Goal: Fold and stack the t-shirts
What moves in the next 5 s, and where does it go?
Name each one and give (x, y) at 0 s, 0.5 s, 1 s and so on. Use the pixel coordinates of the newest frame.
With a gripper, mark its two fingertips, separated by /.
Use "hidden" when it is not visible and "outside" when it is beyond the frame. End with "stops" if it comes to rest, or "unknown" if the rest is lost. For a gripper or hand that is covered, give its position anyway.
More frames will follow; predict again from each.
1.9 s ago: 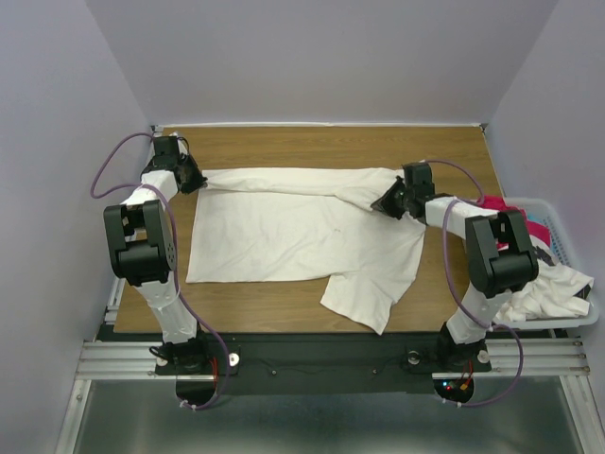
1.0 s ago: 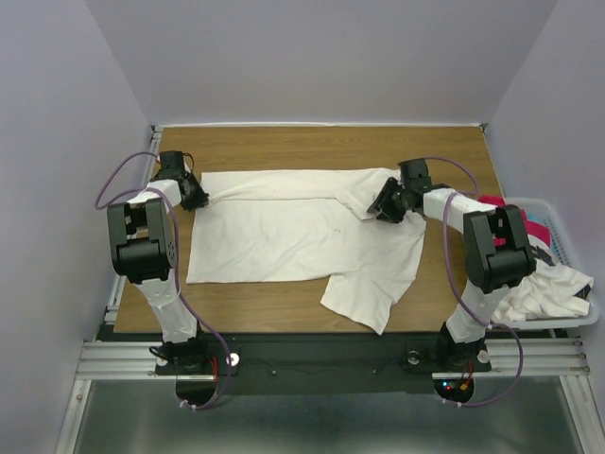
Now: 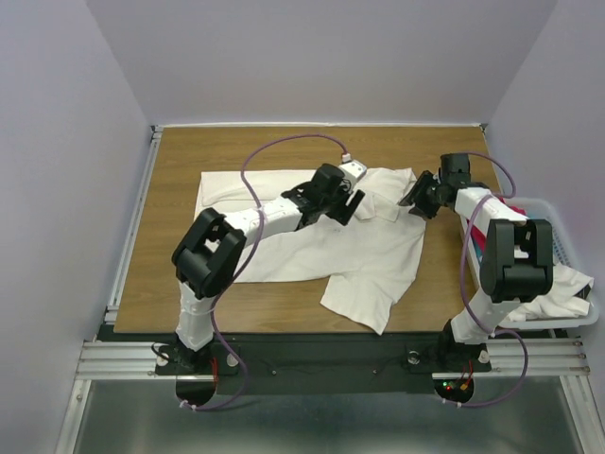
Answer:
robot's left gripper: (332, 198)/(351, 211) (351, 207)/(367, 223) (351, 208)/(364, 219) (356, 211)/(356, 211) (352, 215)/(352, 215) (354, 221)/(354, 221) (319, 202)/(339, 213) (240, 173)/(258, 170) (228, 180)/(239, 176) (222, 177)/(240, 168) (262, 163)/(281, 158)
robot's right gripper: (399, 204)/(408, 210) (395, 211)/(403, 218) (393, 210)/(401, 217) (393, 212)/(394, 212) (397, 205)/(397, 205) (403, 210)/(403, 210) (406, 187)/(414, 193) (407, 170)/(413, 175) (414, 174)/(414, 174) (416, 162)/(424, 169) (392, 169)/(398, 172)

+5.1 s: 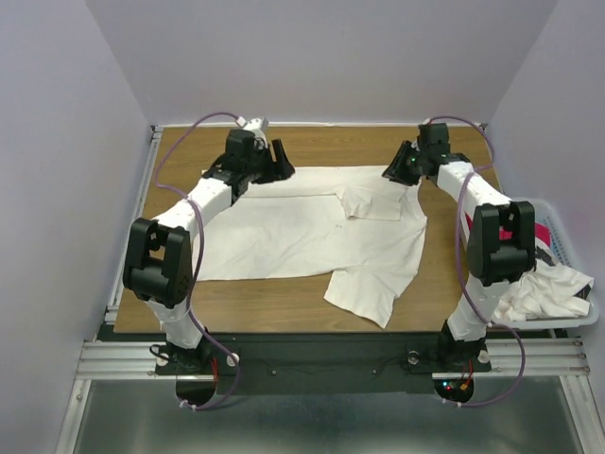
robot's left gripper: (273, 172)/(291, 169) (241, 217)/(260, 212) (231, 225)/(249, 218) (235, 224)/(253, 218) (235, 228)/(253, 223) (235, 228)/(253, 223) (235, 228)/(253, 223) (235, 228)/(254, 223) (235, 227)/(254, 223) (231, 221)/(251, 218) (231, 223)/(250, 219)
robot's right gripper: (383, 174)/(388, 177) (347, 208)/(352, 211) (362, 195)/(368, 198) (394, 210)/(399, 213) (393, 219)/(399, 222) (394, 221)/(394, 221) (390, 215)/(390, 215) (384, 233)/(384, 233) (367, 214)/(376, 217) (345, 211)/(355, 209) (347, 217)/(350, 216)

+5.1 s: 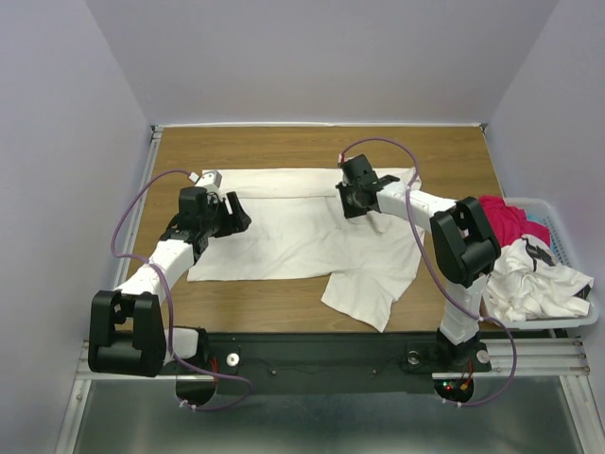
white t-shirt: (314, 234) (314, 234) (314, 234) (315, 233) (319, 228) (324, 218) stops
robot's left gripper: (231, 223)/(250, 219) (231, 224)/(250, 220) (231, 223)/(250, 219) (230, 178)/(246, 171) (220, 182)/(234, 173) (222, 166)/(237, 155) (191, 195)/(213, 182) (197, 262)/(218, 250) (202, 266)/(220, 256) (206, 264)/(212, 260) (210, 261)/(210, 261)
robot's right gripper: (348, 214)/(348, 214) (337, 217)/(337, 217) (339, 206)/(349, 206) (386, 174)/(391, 176) (400, 178)/(406, 181) (394, 160)/(405, 166) (410, 173)/(426, 182) (411, 225)/(429, 234) (413, 226)/(431, 235) (420, 240)/(431, 246) (422, 245)/(429, 249)

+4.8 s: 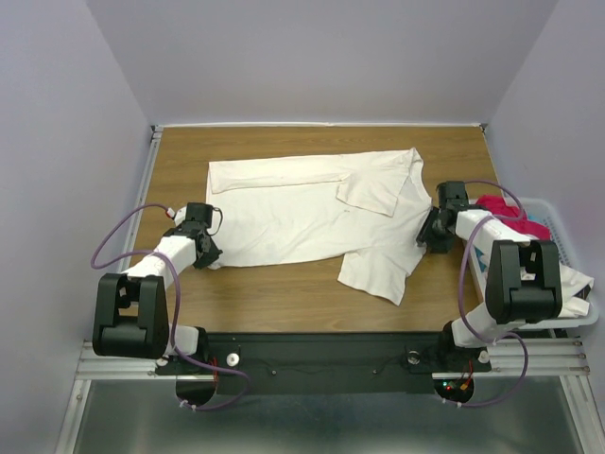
white t-shirt: (324, 217) (324, 217) (324, 217) (324, 213) (324, 208) (324, 204) (324, 200) stops
robot's left gripper: (210, 261)/(210, 261) (210, 261)/(210, 261) (210, 261)/(210, 261) (205, 258)/(205, 258) (201, 243)/(201, 243) (202, 229)/(202, 229) (205, 226)/(205, 226) (206, 221)/(206, 221) (207, 221)/(207, 221) (195, 218)/(211, 207) (264, 230)/(287, 225)
robot's right gripper: (421, 245)/(431, 251) (420, 246)/(428, 250) (423, 246)/(423, 246) (426, 245)/(426, 245) (429, 225)/(429, 225) (426, 216)/(426, 216) (423, 204)/(423, 204) (421, 201)/(421, 201) (418, 201)/(418, 201) (416, 195)/(428, 201) (397, 252)/(408, 258)

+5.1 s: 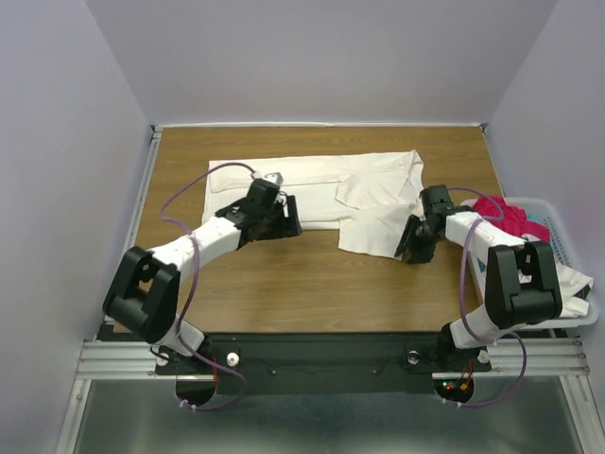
robot's left gripper: (277, 233)/(300, 230) (328, 234)/(348, 236) (339, 241)/(348, 243) (346, 236)/(346, 236) (340, 184)/(340, 184) (340, 185)/(340, 185) (335, 188)/(335, 188) (334, 189)/(334, 189) (331, 192)/(331, 192) (327, 189)/(327, 189) (309, 180)/(328, 176)
robot's right gripper: (396, 255)/(407, 261) (393, 247)/(404, 254) (393, 250)/(401, 255) (394, 242)/(394, 242) (390, 191)/(390, 191) (390, 176)/(390, 176) (388, 169)/(388, 169) (384, 172)/(384, 172) (382, 165)/(382, 165) (379, 161)/(382, 162) (371, 161)/(381, 164)

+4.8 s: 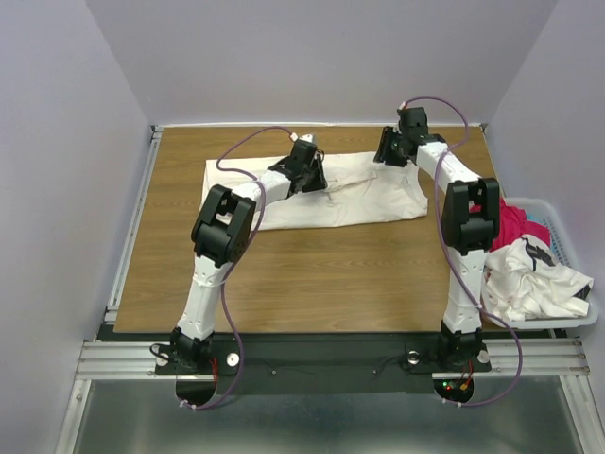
robot's left gripper: (319, 186)/(326, 184) (275, 158)/(297, 152) (218, 218)/(239, 208) (202, 223)/(221, 213) (203, 213)/(219, 204) (191, 238)/(207, 228) (195, 242)/(209, 233) (194, 240)/(208, 230) (194, 231)/(207, 221) (201, 232)/(204, 230) (202, 232)/(202, 232)
robot's right gripper: (374, 160)/(383, 162) (352, 181)/(357, 182) (346, 181)/(350, 181) (345, 163)/(354, 164) (337, 181)/(345, 180) (312, 199)/(317, 195) (314, 206)/(319, 202) (313, 204)/(318, 200) (311, 200)/(316, 196) (312, 202)/(315, 200) (312, 202)/(313, 202)

